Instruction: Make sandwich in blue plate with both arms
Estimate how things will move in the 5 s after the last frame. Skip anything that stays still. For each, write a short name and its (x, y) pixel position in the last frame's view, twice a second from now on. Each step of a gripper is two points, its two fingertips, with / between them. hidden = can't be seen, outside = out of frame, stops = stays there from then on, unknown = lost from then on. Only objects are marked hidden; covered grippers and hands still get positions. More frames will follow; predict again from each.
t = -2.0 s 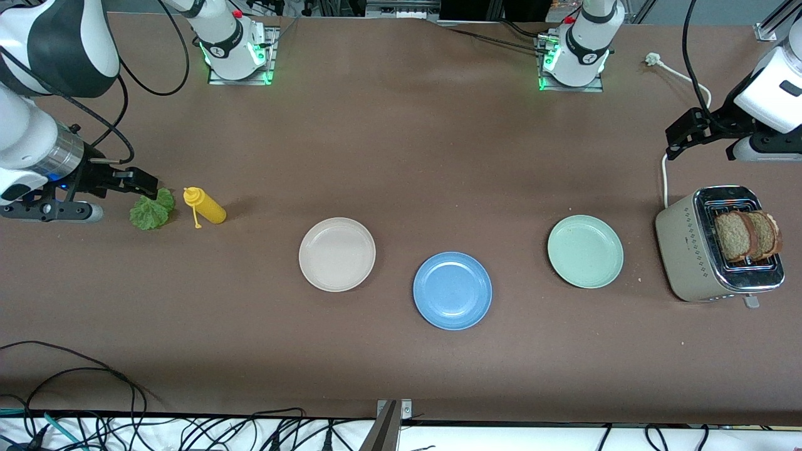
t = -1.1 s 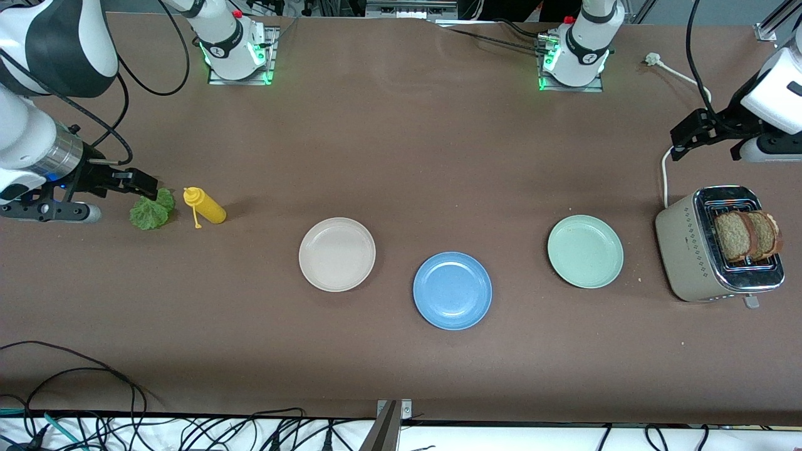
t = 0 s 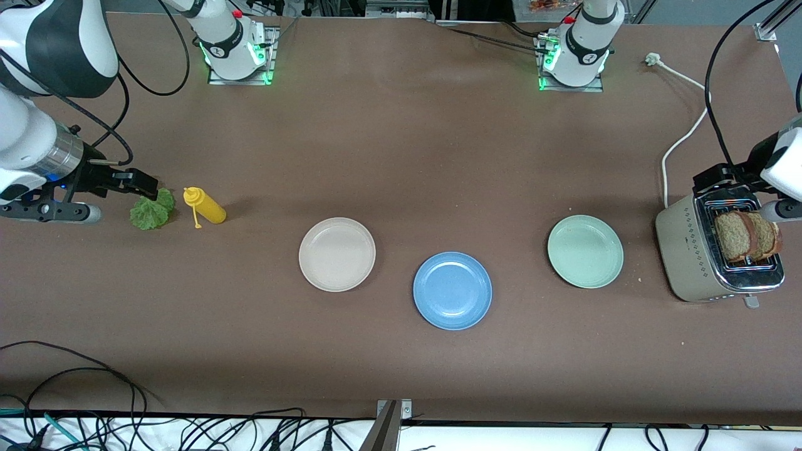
robot's left gripper: (697, 192)/(748, 187) (706, 202)/(756, 199) (723, 220)/(769, 217) (736, 227)/(779, 224) (737, 232)/(777, 229) (727, 238)/(767, 236) (727, 240)/(759, 239) (727, 240)/(755, 238) (736, 240)/(742, 239) (750, 242)/(754, 241) (778, 218)/(782, 218)

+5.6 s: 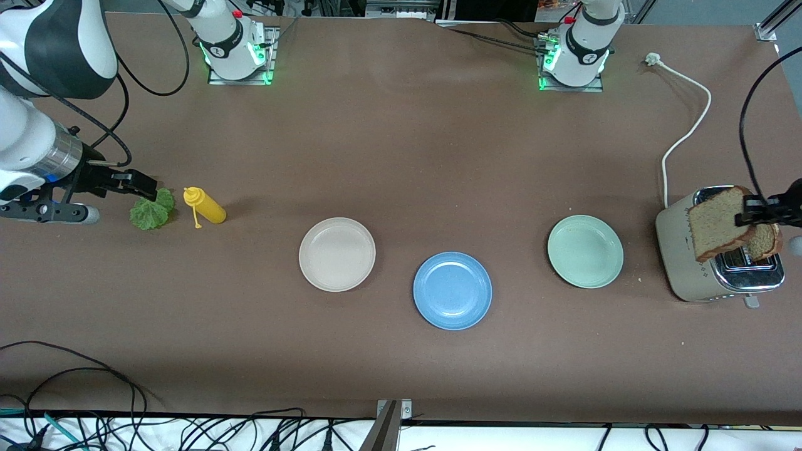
bread slice: (719, 223) (644, 232) (564, 246) (484, 261) (452, 273) (441, 280) (442, 283) (443, 287) (446, 289) stops
robot's left gripper: (738, 220)/(743, 221) (655, 231)/(659, 232) (564, 240)/(568, 241) (491, 256)/(494, 257) (454, 269)/(457, 270) (447, 277)/(450, 277) (453, 280)/(456, 281) (457, 287)/(464, 288) (464, 293)/(493, 296) (502, 281)/(535, 283) (576, 227)/(620, 232)
robot's right gripper: (105, 193)/(151, 197) (105, 194)/(151, 197) (105, 194)/(151, 197) (105, 194)/(151, 198) (105, 194)/(151, 198) (105, 194)/(151, 198) (105, 194)/(151, 198) (105, 194)/(151, 198) (105, 194)/(151, 198) (93, 198)/(139, 197) (77, 210)/(119, 197)

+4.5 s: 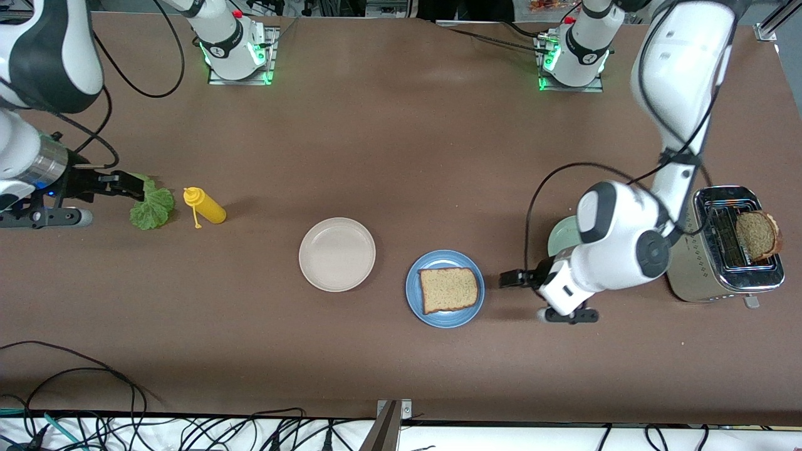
robot's left gripper: (501, 282)/(533, 284) (575, 229)/(619, 234) (602, 215)/(650, 218) (637, 186)/(691, 187) (668, 154)/(722, 148) (672, 141)/(725, 133) (671, 141)/(724, 133) (672, 140)/(725, 134) (676, 138)/(731, 137) (689, 138)/(742, 139) (686, 137)/(739, 139)
robot's right gripper: (94, 198)/(140, 197) (76, 209)/(119, 197) (105, 220)/(138, 201) (112, 218)/(139, 197) (109, 218)/(136, 197) (98, 213)/(126, 193) (97, 207)/(123, 187) (114, 196)/(136, 175) (130, 193)/(150, 173) (140, 190)/(150, 180) (140, 187)/(141, 187)

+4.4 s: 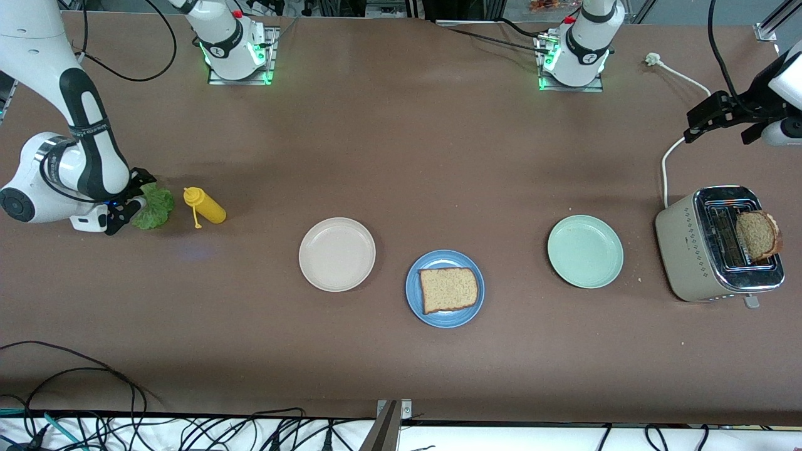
green lettuce leaf: (152, 205) (143, 211) (135, 216) (163, 236) (255, 253) (358, 268) (436, 273) (451, 274) (451, 278) (451, 283) (449, 289)
robot's right gripper: (138, 191)/(152, 177) (141, 187)/(142, 186) (128, 191)/(129, 190) (139, 211)/(141, 209) (237, 233)/(238, 232) (363, 247)/(364, 246) (423, 262)/(424, 260) (430, 268)/(430, 266) (430, 273)/(431, 271) (429, 276)/(430, 273) (425, 282)/(434, 265)

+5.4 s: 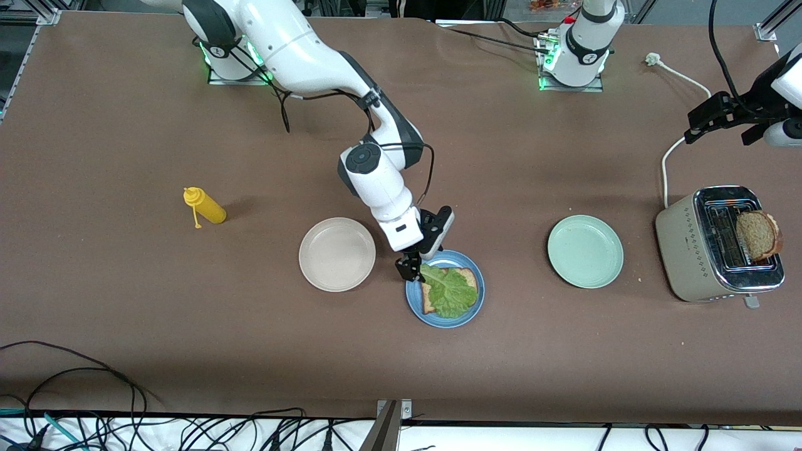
robot's right gripper: (422, 281)/(438, 253) (342, 268)/(367, 235) (195, 243)/(230, 212) (108, 220)/(145, 193) (94, 211)/(115, 177) (132, 205)/(135, 167) (170, 209)/(167, 175) (192, 213)/(188, 180) (208, 218)/(204, 186) (217, 213)/(214, 193) (223, 216)/(222, 207)

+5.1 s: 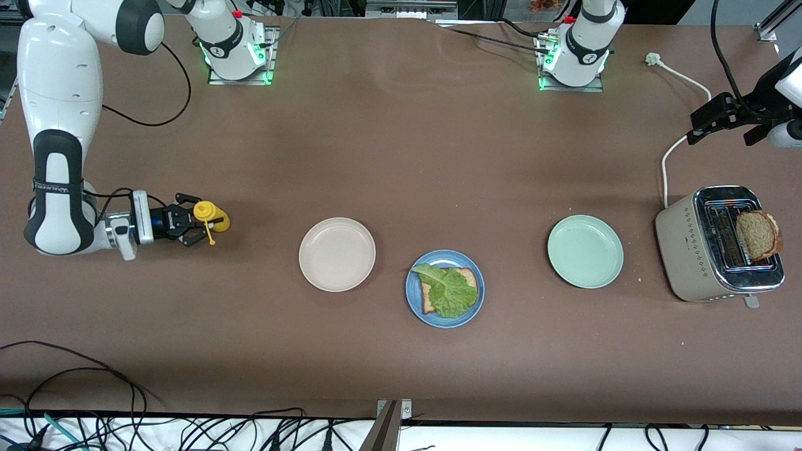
yellow mustard bottle: (212, 217) (237, 250) (289, 262) (333, 266) (359, 255) (375, 247) (379, 247) (382, 256) (382, 259) (377, 254) (370, 244)
robot's left gripper: (691, 139)/(743, 140) (691, 139)/(744, 140) (691, 139)/(744, 140) (691, 139)/(744, 140) (701, 143)/(752, 142) (702, 144)/(752, 143) (704, 146)/(754, 145) (721, 172)/(768, 168) (758, 207)/(801, 199) (778, 210)/outside (769, 214)/outside
robot's right gripper: (224, 219)/(222, 210) (244, 247)/(244, 243) (284, 262)/(286, 258) (334, 267)/(336, 264) (363, 260)/(366, 257) (374, 249)/(375, 246) (375, 256)/(376, 254) (381, 264)/(382, 262) (378, 267)/(379, 265) (376, 268)/(376, 266) (369, 267)/(370, 264)

